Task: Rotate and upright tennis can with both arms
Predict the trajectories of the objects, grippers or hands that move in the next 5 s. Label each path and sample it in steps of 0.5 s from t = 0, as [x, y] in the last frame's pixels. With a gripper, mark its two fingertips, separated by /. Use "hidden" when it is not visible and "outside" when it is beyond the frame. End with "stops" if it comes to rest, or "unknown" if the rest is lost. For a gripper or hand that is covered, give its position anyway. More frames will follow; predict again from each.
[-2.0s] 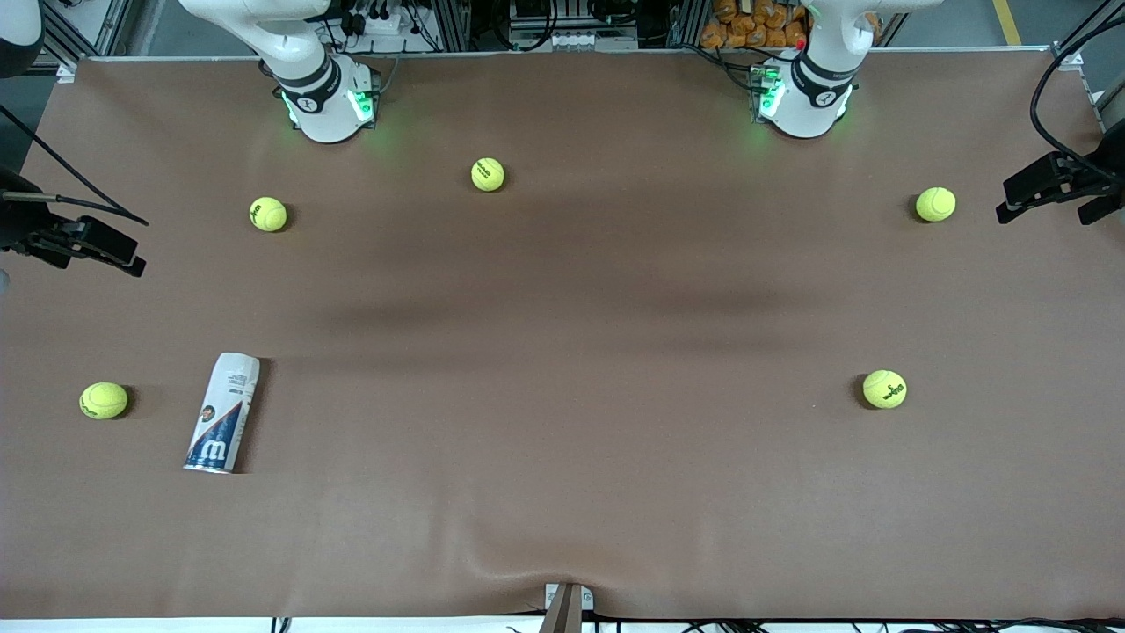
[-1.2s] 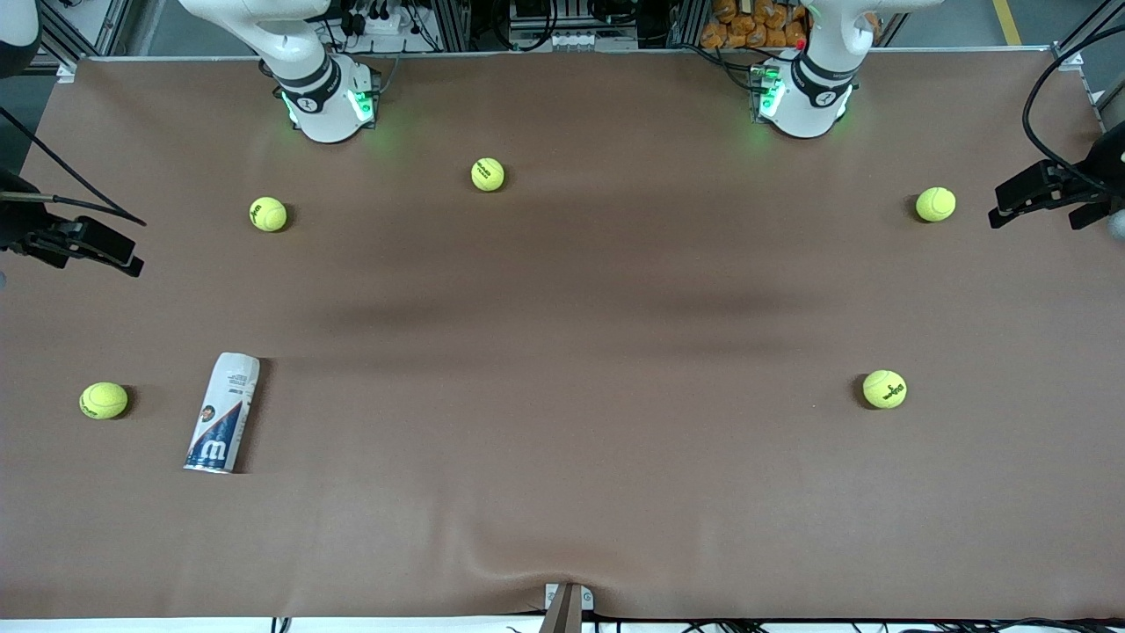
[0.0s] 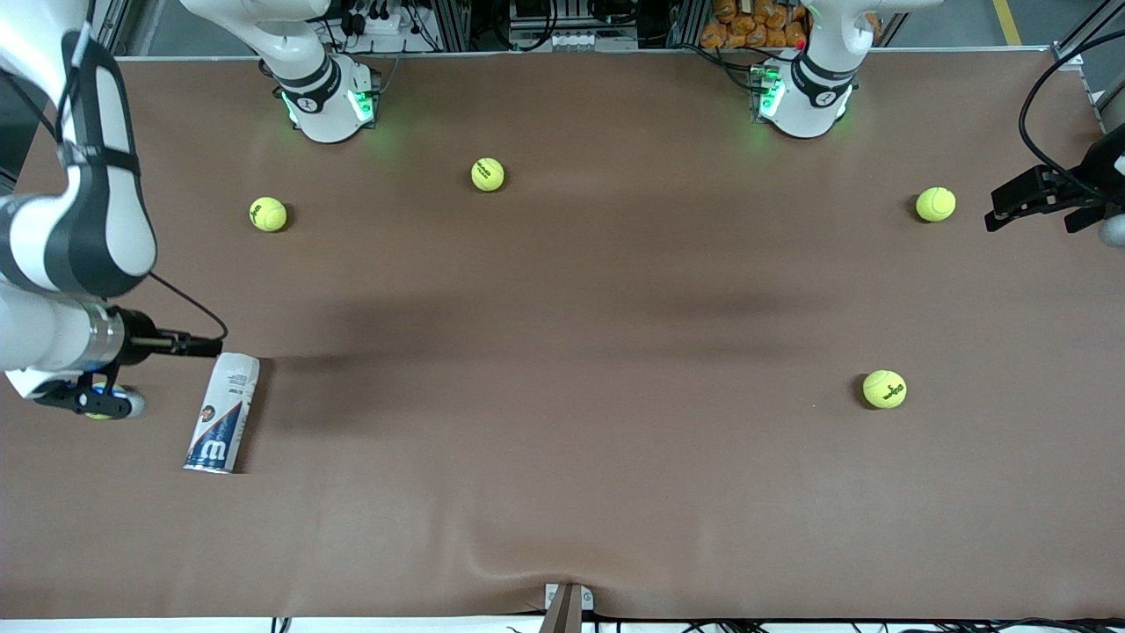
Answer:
white and blue tennis can: [223, 413] [223, 413] [223, 413] [223, 413] [221, 417] [283, 437] [430, 412] [529, 362] [553, 337] [561, 331] [564, 331]
robot's left gripper: [991, 226]/[1065, 226] [991, 226]/[1065, 226] [990, 226]/[1064, 227] [988, 228]/[1062, 228] [989, 228]/[1062, 228] [989, 228]/[1063, 228] [991, 228]/[1064, 228] [991, 228]/[1065, 228] [991, 228]/[1065, 228] [979, 235]/[1051, 236] [921, 250]/[989, 253]
robot's right gripper: [162, 336]/[216, 345] [142, 378]/[193, 386] [181, 404]/[228, 410] [203, 406]/[248, 408] [213, 408]/[243, 408] [245, 445]/[271, 428] [411, 420]/[424, 392] [540, 353]/[540, 325] [556, 345]/[552, 318] [562, 354]/[555, 311] [555, 329]/[554, 282]

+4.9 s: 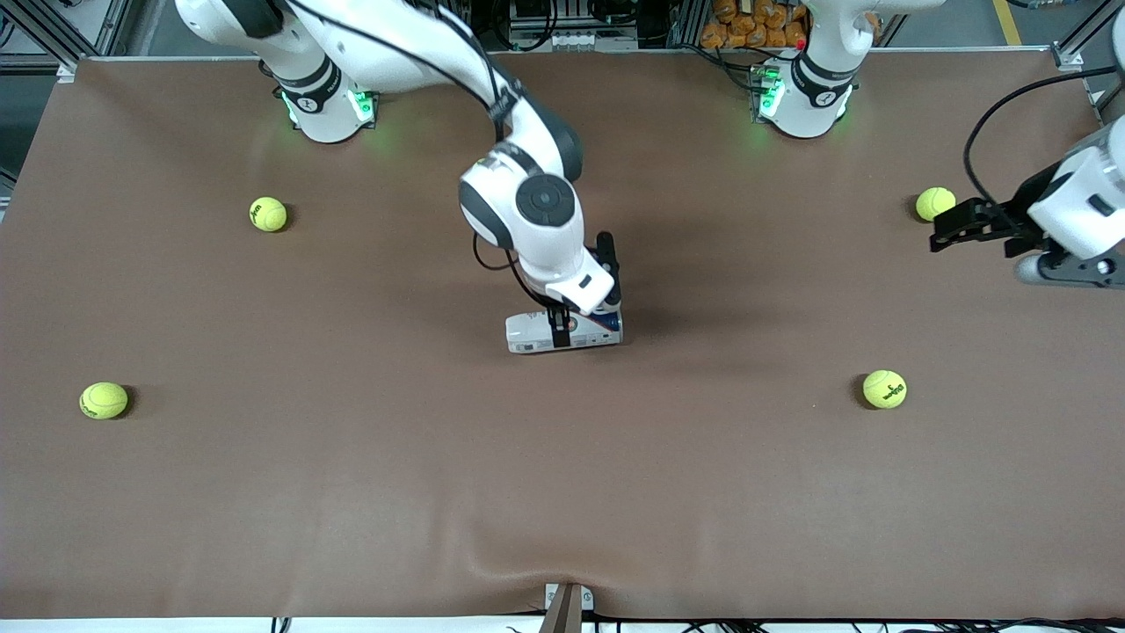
robot's left gripper: [933, 247]/[1002, 251] [853, 268]/[910, 273] [793, 292]/[835, 296] [759, 311]/[793, 314] [722, 320]/[744, 324] [669, 327]/[687, 329] [606, 316]/[620, 318] [595, 319]/[608, 321] [591, 324]/[595, 325] [584, 327]/[586, 327] [582, 320]/[585, 319]
robot's right gripper: [561, 338]/[556, 292] [460, 351]/[485, 300] [227, 376]/[283, 339] [86, 288]/[156, 277] outside/[53, 194] outside/[57, 191] [6, 195]/[83, 195] [27, 212]/[103, 210] stops

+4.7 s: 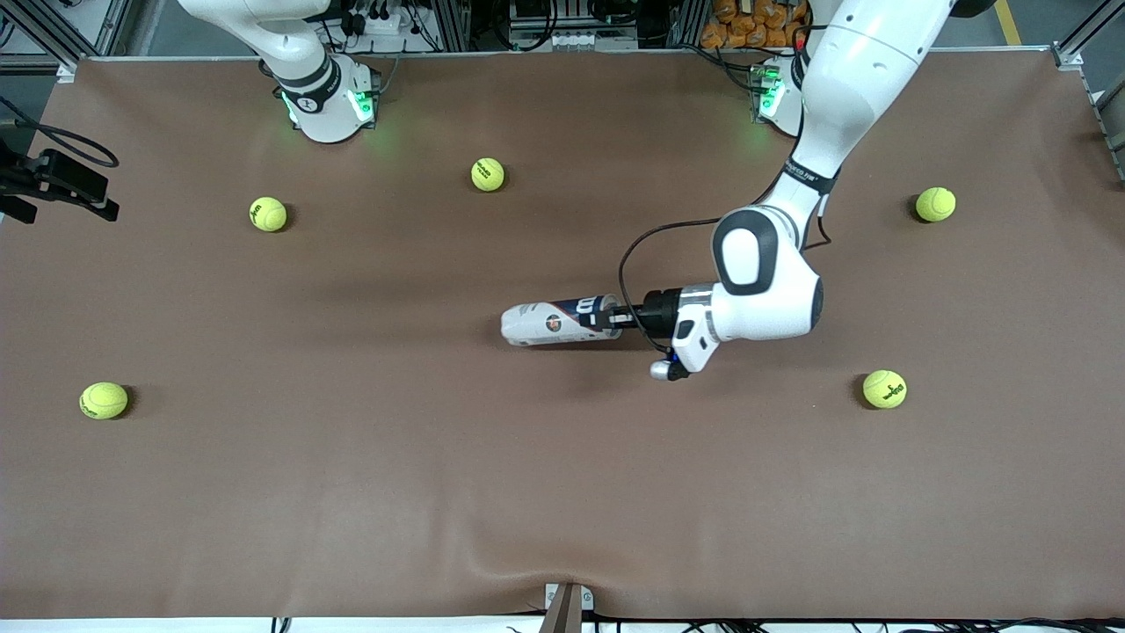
white and blue tennis can: [561, 322] [572, 312] [582, 301] [591, 292] [576, 298] stops
robot's left gripper: [580, 321]/[582, 320] [584, 311]/[587, 311] [579, 281]/[582, 281] [567, 277]/[570, 276] [552, 283]/[555, 282] [548, 290]/[551, 289] [533, 294]/[568, 287] [537, 288]/[593, 275] [625, 326]/[683, 302] [760, 381]/[819, 356] [862, 387]/[922, 368]
robot's right gripper: [38, 217]/[114, 214] [30, 216]/[106, 215] [35, 218]/[110, 216] [28, 224]/[104, 223] stops

